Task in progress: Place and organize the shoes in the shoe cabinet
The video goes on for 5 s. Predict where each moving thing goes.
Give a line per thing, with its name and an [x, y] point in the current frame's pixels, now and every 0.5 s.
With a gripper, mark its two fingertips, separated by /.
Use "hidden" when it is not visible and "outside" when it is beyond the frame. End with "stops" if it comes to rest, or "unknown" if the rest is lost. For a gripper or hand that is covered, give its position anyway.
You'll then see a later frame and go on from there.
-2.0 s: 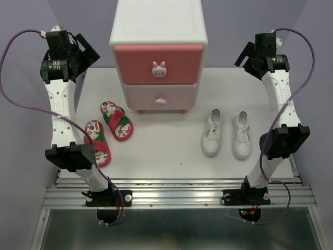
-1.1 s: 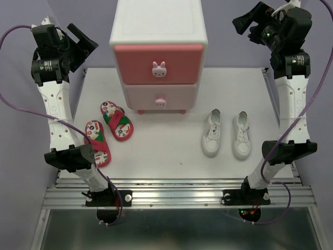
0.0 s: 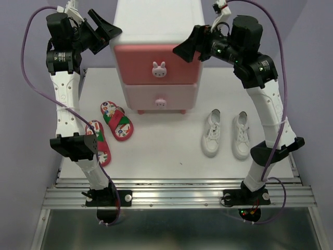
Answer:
dark pink drawer with bunny knob: [159, 64] [159, 64] [159, 64] [159, 64] [159, 64] [160, 67] [160, 77] stops
robot's right gripper: [174, 49]/[189, 44] [146, 76]/[166, 68] [149, 74]/[172, 70] [147, 72]/[169, 67] [155, 64]/[167, 63] [155, 70]/[168, 69] [158, 94]/[168, 91] [167, 116]/[168, 116] [146, 87]/[169, 77] [157, 43]/[178, 40] [146, 67]/[162, 58]

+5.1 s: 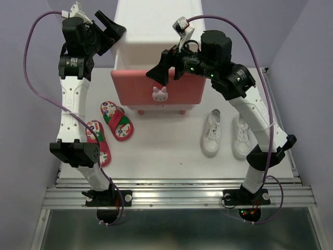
dark pink drawer with bunny knob: [159, 78] [157, 85] [156, 93] stops
white sneaker: [211, 134] [211, 134] [211, 134] [211, 134] [211, 134] [211, 134] [211, 134] [211, 134] [211, 133] [224, 92] [248, 21]
robot's right gripper: [146, 75]/[159, 63] [151, 98]/[156, 86] [159, 128]/[161, 122] [157, 103]/[169, 97] [189, 20]/[205, 27] [242, 27]/[257, 40] [222, 104]/[240, 110] [208, 115]/[225, 118] [209, 126]/[221, 128] [220, 102]/[221, 103] [261, 17]/[262, 17]

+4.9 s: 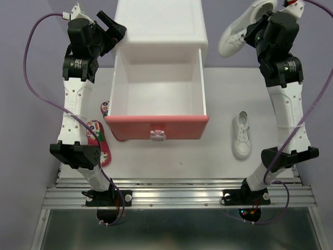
white sneaker: [246, 27] [226, 11] [174, 28] [150, 64] [145, 86] [142, 87] stops
robot's right gripper: [252, 26]/[253, 27] outside [182, 20]/[182, 20] [157, 61]/[157, 60] [148, 84]/[149, 84] [144, 84]/[145, 83] [144, 83]/[149, 82] [139, 87]/[158, 84] [150, 45]/[171, 40] [235, 21]/[255, 32] [239, 104]/[258, 111]

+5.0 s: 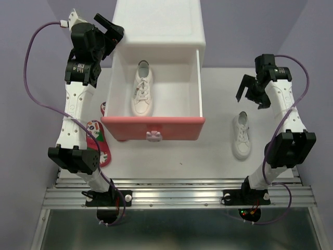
white sneaker: [241, 136] [241, 136] [241, 136] [248, 58] [213, 10] [174, 34] [169, 62] [162, 84] [167, 85] stops
robot's right gripper: [240, 101]/[259, 108] [231, 126]/[248, 130] [241, 132]/[244, 133] [256, 52]/[257, 53] outside [173, 42]/[173, 42] [173, 69]/[173, 69] [165, 83]/[166, 83] [170, 84]/[172, 84] [166, 81]/[177, 82] [163, 81]/[176, 82]

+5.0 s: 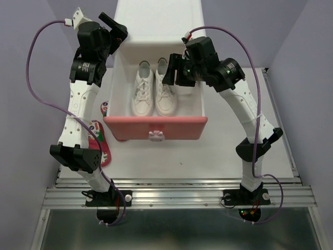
dark pink drawer with bunny knob: [156, 96] [156, 96] [156, 96] [156, 96] [156, 96] [156, 96] [156, 96] [156, 96] [156, 96] [157, 91] [158, 77]
white sneaker: [143, 89] [143, 89] [143, 89] [143, 89] [143, 89] [143, 89] [143, 89] [143, 89] [143, 89] [144, 81] [146, 60]
white sneaker: [165, 87] [165, 87] [165, 87] [165, 87] [165, 87] [165, 87] [165, 87] [165, 87] [165, 87] [166, 81] [165, 60]
robot's left gripper: [114, 45]/[127, 31] [114, 45]/[127, 30] [112, 44]/[125, 29] [107, 47]/[123, 33] [133, 54]/[151, 44] [180, 77]/[195, 72] [181, 90]/[187, 83] [177, 129]/[182, 120] [169, 158]/[178, 151] [167, 151]/[183, 147] [163, 112]/[179, 107]
robot's right gripper: [163, 81]/[176, 82] [151, 66]/[169, 63] [158, 21]/[178, 17] [179, 16]/[196, 18] [176, 18]/[193, 19] [177, 19]/[194, 20] [177, 21]/[194, 20] [179, 22]/[196, 21] [180, 23]/[197, 22] [181, 23]/[198, 21] [185, 27]/[202, 27]

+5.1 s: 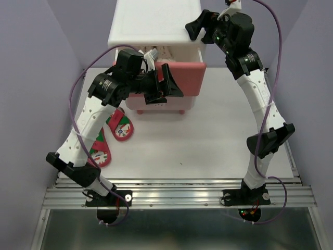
dark pink drawer with bunny knob: [159, 72] [158, 67] [157, 65] [157, 63] [153, 63] [147, 64] stops
white shoe cabinet: [158, 54] [157, 54] [157, 54] [157, 53] [154, 53] [149, 54] stops
robot's left gripper: [167, 99]/[182, 94] [168, 83]/[183, 74] [168, 80]/[182, 69] [169, 76]/[183, 63] [155, 78]/[171, 72] [135, 66]/[154, 61] [132, 61]/[151, 54] [133, 75]/[152, 68] [137, 117]/[154, 109] [145, 115]/[159, 107] [144, 106]/[158, 100]
robot's right gripper: [185, 26]/[202, 27] [184, 26]/[202, 27] [184, 25]/[202, 26] [184, 23]/[201, 23] [181, 25]/[198, 24] [179, 27]/[196, 27] [179, 27]/[196, 27] [182, 25]/[197, 25] [181, 21]/[196, 20] stops

